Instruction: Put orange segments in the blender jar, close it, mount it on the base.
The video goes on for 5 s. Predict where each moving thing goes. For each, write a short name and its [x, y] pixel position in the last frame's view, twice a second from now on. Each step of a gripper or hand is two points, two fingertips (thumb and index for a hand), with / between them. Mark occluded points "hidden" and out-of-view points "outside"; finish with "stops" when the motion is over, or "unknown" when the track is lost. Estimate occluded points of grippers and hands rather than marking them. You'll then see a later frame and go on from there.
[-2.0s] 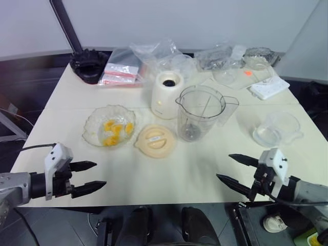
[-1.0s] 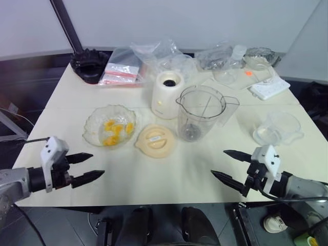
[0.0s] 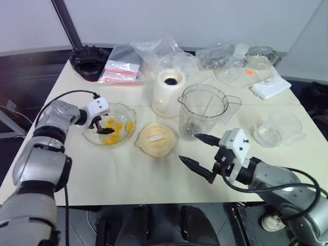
orange segment: [117, 129] [117, 129] [117, 129] [119, 128] [121, 127] [121, 128] [120, 129] [118, 130] [126, 118] [145, 97] [164, 75]
left gripper: [109, 115]/[115, 131] [109, 116]/[115, 132] [108, 119]/[115, 135] [112, 122]/[119, 134] [116, 124]/[122, 133] [118, 126]/[124, 133] [117, 128]/[122, 134] [116, 130]/[119, 134] [123, 114]/[125, 118] [142, 91]/[144, 95] [161, 68]/[162, 73]
right gripper: [194, 135]/[178, 156] [191, 141]/[174, 162] [191, 146]/[173, 166] [191, 144]/[174, 164] [193, 143]/[176, 163] [193, 141]/[176, 162] [192, 141]/[175, 162] [191, 141]/[174, 162] [203, 137]/[185, 157] [224, 130]/[204, 149] [245, 124]/[222, 140]

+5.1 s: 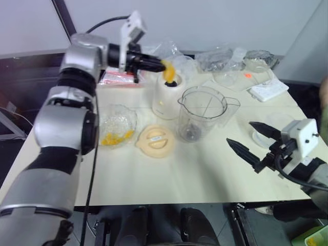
orange segment: [168, 71] [193, 94] [197, 124] [197, 130] [197, 130] [197, 130] [196, 130] [194, 129] stops
clear plastic measuring cup: [276, 130] [276, 130] [276, 130] [276, 130] [276, 130] [275, 129] [274, 128] [273, 126] [266, 109] [250, 64] [229, 70]
clear blender jar: [201, 113] [202, 113] [201, 113] [200, 113] [200, 113] [200, 113] [199, 113] [198, 113] [196, 111] stops
left gripper: [165, 64]/[166, 69] [196, 62]/[199, 74] [209, 63]/[213, 83] [191, 69]/[197, 88] [166, 107]/[172, 126] [160, 117]/[166, 136] [159, 120]/[165, 139] [157, 120]/[164, 139] [154, 113]/[160, 132] [148, 101]/[153, 119] [149, 102]/[154, 120]
right gripper: [249, 122]/[226, 138] [255, 125]/[230, 139] [260, 124]/[232, 135] [282, 130]/[255, 137] [308, 138]/[284, 142] [308, 137]/[291, 140] [302, 135]/[292, 137] [296, 131]/[292, 133] [289, 110]/[285, 112] [277, 60]/[273, 65] [253, 58]/[250, 64]

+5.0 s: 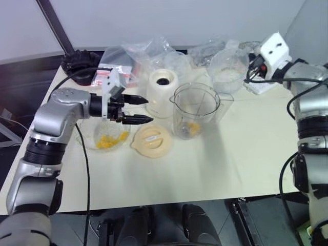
clear plastic measuring cup: [230, 70] [224, 69] [220, 69] [219, 70] [219, 69] [228, 63] [273, 80] [263, 108] [255, 117] stops
left gripper: [149, 101]/[154, 119] [150, 103]/[154, 121] [150, 104]/[154, 121] [150, 104]/[155, 121] [150, 104]/[154, 122] [150, 104]/[155, 121] [149, 97]/[156, 114] [152, 112]/[158, 130] [150, 114]/[156, 131] [146, 115]/[152, 132] [143, 116]/[148, 132]
right gripper: [253, 58]/[251, 65] [245, 55]/[243, 62] [241, 53]/[238, 60] [239, 53]/[236, 60] [238, 53]/[236, 60] [248, 51]/[245, 57] [295, 82]/[291, 84] [282, 112]/[278, 114] [279, 124]/[268, 126] [284, 134]/[264, 136] [289, 144]/[261, 146]

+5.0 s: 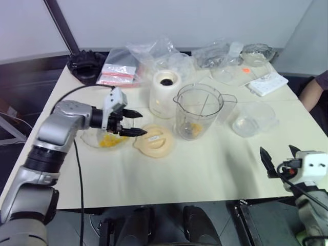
pale orange blender lid: [155, 141] [157, 141] [158, 142] [162, 118] [170, 77] [194, 77] [210, 87] [210, 93] [203, 97] [200, 102] [197, 103]
left gripper: [143, 116]/[148, 132] [152, 126]/[155, 139] [159, 134]/[160, 143] [165, 112]/[167, 119] [174, 70]/[175, 80] [196, 69]/[197, 79] [213, 80]/[213, 89] [213, 85]/[213, 94] [207, 90]/[207, 99] [203, 95]/[203, 103] [200, 96]/[201, 104]
right gripper: [289, 145]/[260, 147] [273, 136]/[247, 144] [253, 124]/[230, 138] [250, 120]/[226, 134] [253, 117]/[230, 129] [253, 108]/[228, 118] [251, 109]/[226, 118] [252, 111]/[226, 119] [247, 111]/[222, 118] [238, 109]/[216, 116] [228, 107]/[215, 111]

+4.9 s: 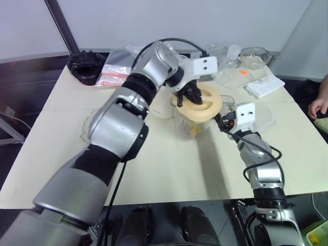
orange segment: [195, 130] [194, 130] [193, 131] [195, 132] [195, 132] [193, 131] [192, 129] [192, 127] [200, 112] [208, 73] [184, 59]
clear plastic measuring cup: [252, 120] [249, 121] [248, 122] [250, 125] [250, 124] [250, 122] [250, 121] [250, 119] [249, 117] [248, 115] [247, 114]
pale orange blender lid: [198, 103] [193, 104] [192, 105] [195, 105] [195, 105] [193, 104] [190, 102] [191, 99] [205, 77] [214, 24] [183, 6]
clear blender jar: [197, 112] [193, 113] [192, 115] [194, 116] [194, 116] [193, 115] [191, 113] [192, 111] [203, 94] [210, 51] [183, 38]
left gripper: [201, 96]/[202, 104] [196, 97]/[197, 106] [195, 99]/[196, 107] [197, 99]/[199, 106] [199, 95]/[201, 103] [203, 73]/[207, 85] [207, 51]/[213, 67] [191, 38]/[199, 54] [135, 64]/[145, 77] [130, 104]/[140, 115] [115, 104]/[126, 114]
right gripper: [230, 107]/[215, 111] [222, 107]/[216, 109] [221, 107]/[215, 110] [222, 109]/[217, 111] [222, 109]/[216, 111] [221, 106]/[215, 109] [220, 104]/[214, 107] [220, 101]/[214, 105] [231, 87]/[226, 90] [242, 39]/[237, 42] [213, 22]/[209, 25]
human hand: [323, 113]/[314, 118] [314, 109]/[311, 114] [307, 106]/[308, 110] [291, 99]/[286, 99] outside outside outside [303, 103]/[319, 113] [302, 99]/[315, 113] [308, 99]/[314, 113] [297, 95]/[312, 110]

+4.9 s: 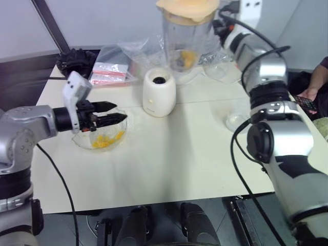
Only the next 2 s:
orange segment: [189, 58] [168, 66] [166, 70] [166, 73] [167, 74]
pale orange blender lid: [189, 4] [163, 12] [160, 20] [161, 24] [160, 26]
clear blender jar: [188, 36] [164, 45] [161, 49] [162, 52] [161, 54]
left gripper: [117, 106]/[128, 116] [107, 99]/[118, 108] [105, 98]/[117, 106] [106, 98]/[118, 106] [110, 99]/[122, 107]
right gripper: [218, 20]/[214, 24] [194, 28]/[189, 31] [190, 33]/[185, 36] [191, 37]/[186, 40] [190, 39]/[185, 42]

